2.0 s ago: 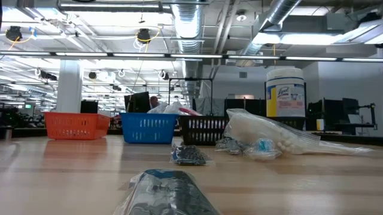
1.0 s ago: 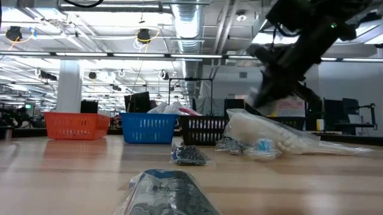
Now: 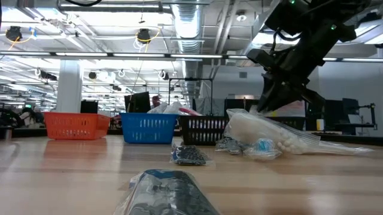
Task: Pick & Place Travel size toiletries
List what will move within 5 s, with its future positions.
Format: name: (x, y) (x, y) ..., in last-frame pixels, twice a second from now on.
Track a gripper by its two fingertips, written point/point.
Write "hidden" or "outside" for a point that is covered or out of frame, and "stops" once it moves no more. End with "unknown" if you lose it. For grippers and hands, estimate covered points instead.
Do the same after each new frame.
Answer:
robot's right gripper: (257, 112)/(261, 114) (255, 110)/(261, 114) (230, 72)/(235, 78) (233, 26)/(236, 38) (318, 41)/(319, 56) outside (377, 120)/outside (346, 138)/(356, 145) (346, 151)/(358, 161) (342, 150)/(352, 159) (344, 155)/(345, 156)

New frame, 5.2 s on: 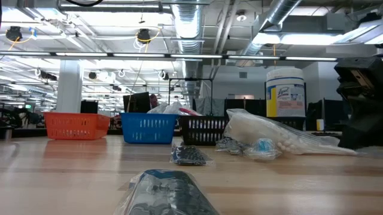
flat clear bag of white items: (324, 147) (299, 99) (269, 41) (204, 62) (150, 81) (134, 94) (147, 103) (146, 103) (147, 103) (146, 105) (141, 110)
bag of cotton swabs: (267, 133) (258, 132) (247, 132) stops
bagged blue dental floss: (263, 149) (250, 149) (234, 148) stops
robot's right gripper: (343, 153)/(343, 153) (323, 105)/(323, 105) (286, 10)/(286, 10) (195, 8)/(195, 8) (148, 59)/(148, 59) (146, 74)/(146, 74) (158, 83)/(158, 83) (155, 77)/(155, 77) (158, 81)/(158, 81) (158, 80)/(158, 80) (142, 105)/(142, 105)

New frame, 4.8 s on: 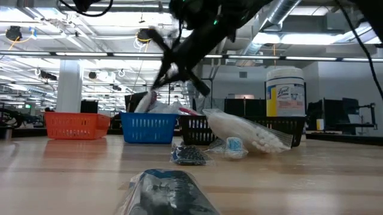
flat clear bag of white items: (144, 109) (135, 111) (137, 111) stops
blue plastic basket: (149, 128) (137, 127) stops
robot's left gripper: outside outside outside outside outside outside outside outside (129, 1)/outside (131, 19)/outside (142, 47)/(142, 46)
robot's right gripper: (150, 90)/(150, 90) (139, 95)/(139, 95) (140, 90)/(148, 96) (144, 33)/(159, 45) (244, 34)/(252, 36) (298, 57)/(298, 57) (314, 12)/(307, 31) outside/(280, 19) outside/(277, 25) (290, 70)/(288, 83) (267, 103)/(267, 107)

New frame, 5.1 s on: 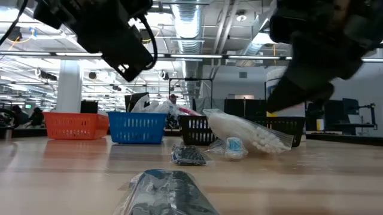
bag of cotton swabs: (248, 132) (248, 132) (257, 127) (265, 132) (267, 137) (267, 137) (267, 137) (267, 137) (267, 137) (264, 138) (262, 138)
robot's left gripper: (147, 59)/(146, 58) (185, 109)/(185, 109) (206, 111)/(206, 111) (228, 84)/(228, 84) (220, 96)/(220, 96) (213, 113)/(213, 113) (173, 46)/(173, 46) (156, 34)/(156, 34) stops
robot's right gripper: (267, 108)/(267, 110) (270, 117)/(270, 117) (268, 126)/(268, 126) (267, 124)/(267, 124) (285, 135)/(285, 135) (251, 105)/(251, 105) (263, 104)/(263, 103) (266, 106)/(252, 100) (262, 149)/(243, 136) (257, 153)/(245, 144) (254, 155)/(253, 154)

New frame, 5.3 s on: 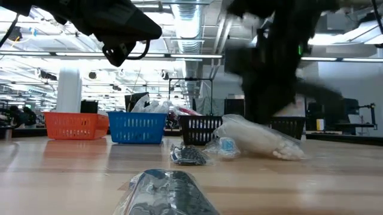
robot's left gripper: (157, 32)/(157, 32) (159, 20)/(159, 20) outside outside outside outside outside outside outside outside (127, 9)/(127, 8)
robot's right gripper: (250, 135)/(248, 134) outside outside outside outside outside outside outside outside outside/(135, 8) (163, 3)/(168, 24)

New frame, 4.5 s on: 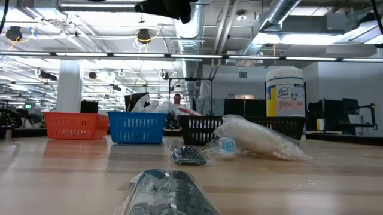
small clear toiletry packet: hidden (113, 23) (113, 75) (92, 93) (71, 110) hidden hidden hidden hidden hidden hidden
robot's left gripper: outside (127, 9)/(127, 8) (122, 71)/(122, 70) (97, 112)/(98, 111) (90, 122)/(95, 121) (100, 102)/(107, 99) (115, 67)/(120, 60) (129, 50)/(130, 39) (139, 19)/(136, 3) (142, 48)/(138, 31) (144, 40)/(139, 19)
robot's right gripper: outside/(135, 8) (163, 3)/(168, 24) outside outside outside outside outside outside outside outside outside

